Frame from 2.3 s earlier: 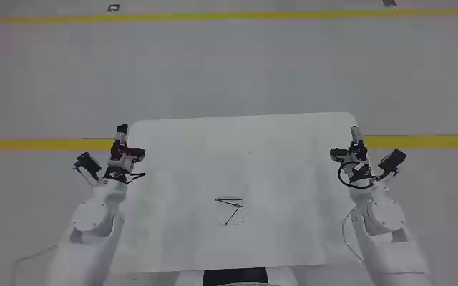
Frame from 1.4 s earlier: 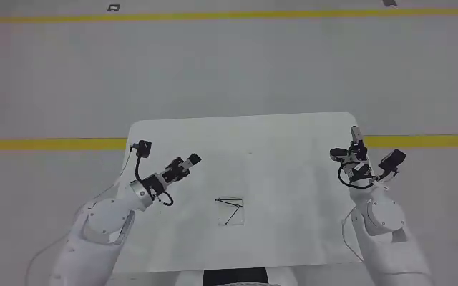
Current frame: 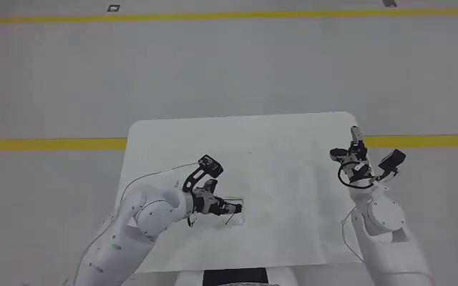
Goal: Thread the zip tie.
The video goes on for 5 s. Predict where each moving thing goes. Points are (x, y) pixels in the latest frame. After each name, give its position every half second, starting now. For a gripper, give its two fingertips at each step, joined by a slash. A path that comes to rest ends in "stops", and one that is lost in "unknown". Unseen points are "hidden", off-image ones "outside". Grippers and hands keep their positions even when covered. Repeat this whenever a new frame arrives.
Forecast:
robot's left gripper: (216, 186)/(246, 209) (225, 191)/(255, 218) (223, 194)/(248, 227) (222, 195)/(247, 229) (224, 194)/(248, 227) (231, 203)/(244, 219) (233, 206)/(242, 219) (233, 209)/(240, 219) (235, 211)/(239, 216) (236, 213)/(237, 213) (232, 206)/(244, 222)

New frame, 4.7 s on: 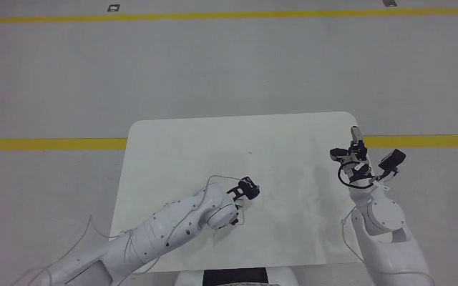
robot's left gripper: (237, 213)/(238, 214) (234, 208)/(244, 221) (238, 214)/(240, 216) (237, 214)/(239, 217) (237, 213)/(241, 218) (236, 213)/(240, 219) (237, 215)/(238, 216) (239, 215)/(239, 215) (237, 212)/(237, 213) (236, 209)/(236, 210) (226, 205)/(227, 206)

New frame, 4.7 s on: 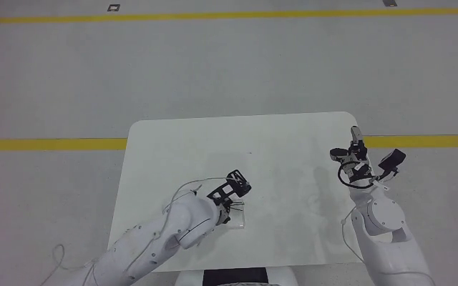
black zip tie: hidden hidden (208, 193) (209, 193) (210, 187) (209, 176) (209, 169) (211, 165) stops
robot's left gripper: (231, 206)/(232, 207) (226, 204)/(226, 205) (216, 193)/(216, 193) (215, 193)/(215, 193) (216, 185)/(216, 185) (213, 171)/(213, 171) (213, 169)/(213, 169) (214, 161)/(214, 161) stops
robot's right gripper: (360, 121)/(340, 147) (360, 121)/(340, 147) (360, 121)/(340, 147) (360, 121)/(340, 147) (357, 120)/(338, 144) (289, 131)/(285, 147) (280, 136)/(277, 151) (234, 166)/(233, 182) (225, 175)/(227, 187) (220, 173)/(224, 183) (215, 177)/(219, 181)

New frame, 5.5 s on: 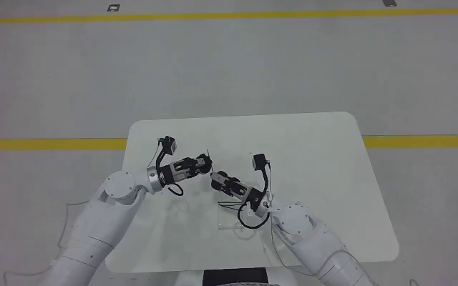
black zip tie: (211, 164) (211, 164) (211, 164) (211, 164) (213, 165) (216, 173) (215, 184) (213, 194) (213, 197) (213, 200) (213, 202)
robot's left gripper: (214, 161)/(214, 161) (214, 161)/(214, 161) (214, 161)/(214, 161) (214, 161)/(214, 161) (214, 161)/(214, 161) (206, 175)/(204, 160) (203, 183)/(202, 166) (210, 193)/(206, 174) (215, 199)/(212, 181) (217, 203)/(214, 185) (220, 206)/(216, 191)
robot's right gripper: (215, 175)/(218, 178) (215, 174)/(217, 178) (215, 175)/(216, 176) (216, 175)/(216, 175) (217, 175)/(217, 175) (224, 180)/(224, 180) (224, 195)/(224, 195) (225, 202)/(225, 202) (222, 207)/(222, 207) (221, 208)/(221, 209) (226, 209)/(226, 210)

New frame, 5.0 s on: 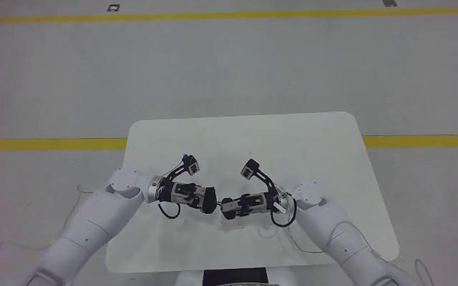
black zip tie: (213, 202) (214, 208) (214, 212) (213, 212) (213, 212) (213, 212) (212, 208) (210, 201) (209, 190) (209, 177) (205, 163)
robot's left gripper: (220, 206)/(216, 191) (223, 209)/(221, 201) (223, 211)/(222, 207) (222, 212)/(222, 210) (222, 211)/(222, 211) (223, 212)/(223, 211) (222, 210)/(222, 210) (221, 208)/(221, 208) (219, 193)/(219, 193) (219, 177)/(219, 177) (214, 161)/(214, 161)
robot's right gripper: (226, 209)/(226, 210) (225, 215)/(225, 215) (225, 217)/(225, 217) (225, 216)/(225, 216) (224, 216)/(224, 216) (224, 216)/(224, 217) (224, 215)/(224, 215) (230, 206)/(226, 217) (248, 175)/(238, 191) (238, 178)/(243, 185) (234, 188)/(250, 179)

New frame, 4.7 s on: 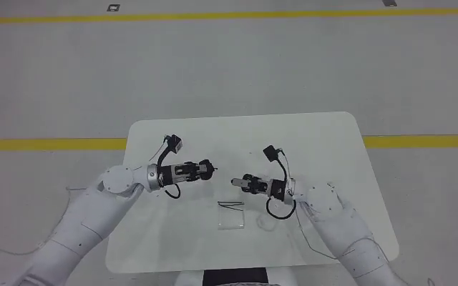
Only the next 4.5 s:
black zip tie: (207, 169) (204, 160) (199, 150) (193, 146) stops
robot's left gripper: (217, 169)/(217, 169) (214, 161)/(214, 161) (207, 148)/(206, 148) (200, 144)/(200, 144) stops
robot's right gripper: (237, 181)/(247, 182) (234, 188)/(250, 179) (230, 206)/(251, 180) (225, 222)/(244, 189) (230, 243)/(241, 199) (227, 239)/(237, 195) (227, 238)/(237, 195) (230, 227)/(238, 194) (238, 215)/(241, 204) (238, 214)/(241, 203)

